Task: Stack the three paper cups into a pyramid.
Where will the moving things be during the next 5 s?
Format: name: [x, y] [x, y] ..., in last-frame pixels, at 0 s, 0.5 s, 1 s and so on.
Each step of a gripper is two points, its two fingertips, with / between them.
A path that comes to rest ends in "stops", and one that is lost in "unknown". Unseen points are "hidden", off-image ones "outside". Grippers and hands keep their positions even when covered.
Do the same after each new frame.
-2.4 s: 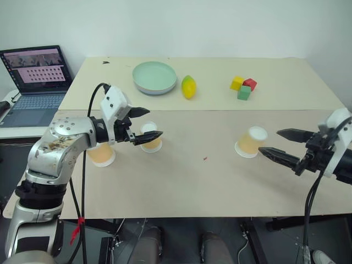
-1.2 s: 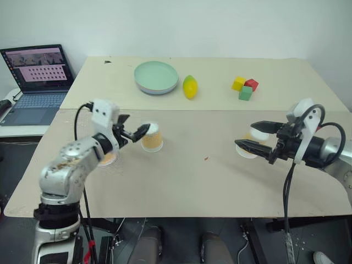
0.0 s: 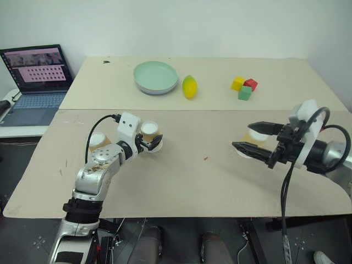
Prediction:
orange paper cup: [151, 137] [153, 133] [169, 115] [187, 120] [204, 131] [210, 140] stops
left gripper: [163, 135]/[142, 128] [163, 129]/[146, 123] [180, 114]/[165, 108] [198, 121]/[184, 110] [214, 133]/[202, 118] [219, 140]/[210, 123] [225, 84]/[211, 66] [183, 80]/[165, 66] [124, 116]/[104, 106] [115, 128]/[95, 119] [118, 130]/[97, 120]
right gripper: [232, 143]/[247, 126] [232, 144]/[249, 127] [231, 144]/[248, 128] [232, 144]/[251, 129] [234, 145]/[255, 130] [235, 144]/[257, 129] [231, 142]/[252, 128] [219, 139]/[237, 123] [205, 135]/[219, 119] [201, 136]/[215, 119] [205, 135]/[218, 117]

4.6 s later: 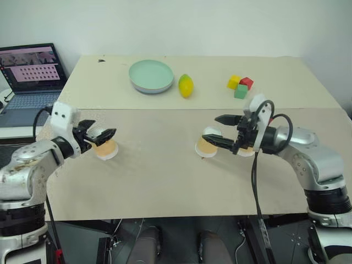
orange paper cup: [103, 143] [103, 143] [103, 144] [103, 144] [103, 145] [104, 142] [144, 130] [175, 131] [189, 136] [189, 138] [189, 139]
left gripper: [116, 129]/[96, 120] [119, 130]/[98, 120] [117, 130]/[96, 122] [116, 133]/[94, 125] [116, 141]/[93, 132] [115, 137]/[95, 131] [153, 129]/[137, 119] [183, 133]/[171, 119] [196, 140]/[186, 123] [198, 124]/[188, 107] [200, 103]/[190, 86]
right gripper: [201, 136]/[215, 119] [206, 135]/[219, 117] [206, 135]/[218, 117] [205, 135]/[217, 118] [205, 136]/[217, 118] [205, 137]/[217, 120] [209, 137]/[223, 119] [227, 137]/[247, 119] [237, 140]/[260, 124] [241, 145]/[264, 130] [245, 152]/[267, 138]

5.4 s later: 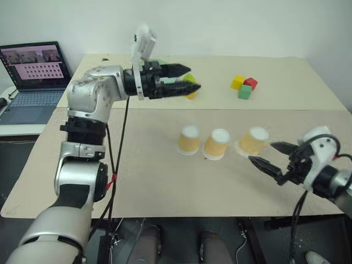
orange paper cup: [251, 141] [249, 140] [246, 139] [246, 139] [239, 122] [232, 104] [210, 109] [205, 120] stops
left gripper: [201, 86]/[191, 69] [206, 112]/[198, 90] [200, 115]/[194, 92] [198, 116]/[189, 94] [190, 124]/[182, 102] [181, 133]/[175, 110] [181, 137]/[174, 114] [182, 136]/[174, 114] [183, 136]/[175, 114] [184, 137]/[177, 116] [177, 138]/[170, 117]
right gripper: [248, 157]/[269, 144] [258, 147]/[280, 137] [250, 141]/[268, 135] [238, 133]/[256, 125] [230, 117]/[248, 104] [222, 102]/[240, 83] [198, 105]/[216, 87] [194, 117]/[210, 101] [192, 118]/[209, 101] [203, 95]/[220, 81] [252, 139]/[265, 123]

